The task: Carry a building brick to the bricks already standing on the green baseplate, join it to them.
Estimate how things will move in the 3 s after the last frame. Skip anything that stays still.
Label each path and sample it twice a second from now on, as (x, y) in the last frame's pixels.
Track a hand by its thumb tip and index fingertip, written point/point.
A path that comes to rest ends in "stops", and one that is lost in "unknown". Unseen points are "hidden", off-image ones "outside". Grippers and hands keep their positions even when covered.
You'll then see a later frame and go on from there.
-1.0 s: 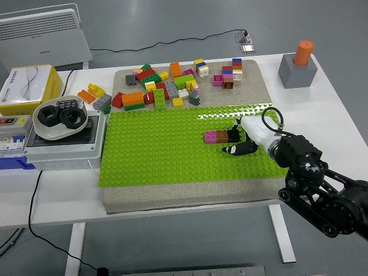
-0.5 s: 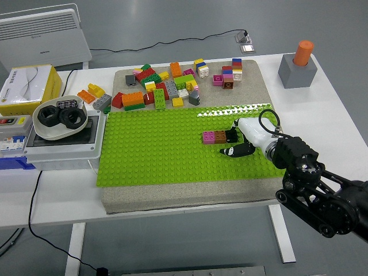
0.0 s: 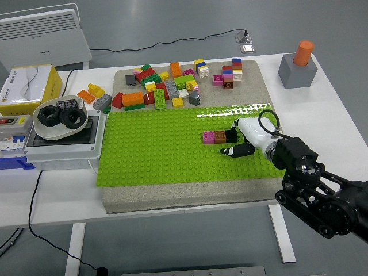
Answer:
white and black robot hand: (220, 151)/(231, 132) (223, 150)/(234, 132) (222, 151)/(234, 132) (220, 149)/(231, 132) (217, 140)/(227, 120) (227, 149)/(232, 135) (238, 137)/(241, 129)

